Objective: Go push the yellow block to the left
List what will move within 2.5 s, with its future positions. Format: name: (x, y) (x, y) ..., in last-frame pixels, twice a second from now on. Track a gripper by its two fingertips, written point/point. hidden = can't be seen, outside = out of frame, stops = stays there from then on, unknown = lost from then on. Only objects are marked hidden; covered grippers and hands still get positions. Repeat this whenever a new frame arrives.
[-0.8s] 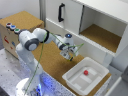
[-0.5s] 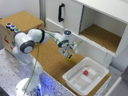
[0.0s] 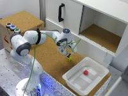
gripper: (72, 51)/(67, 48) (72, 51)/(67, 48) (72, 51)/(67, 48) (73, 53)/(67, 49) (74, 56)/(67, 53) (76, 58)/(69, 55)

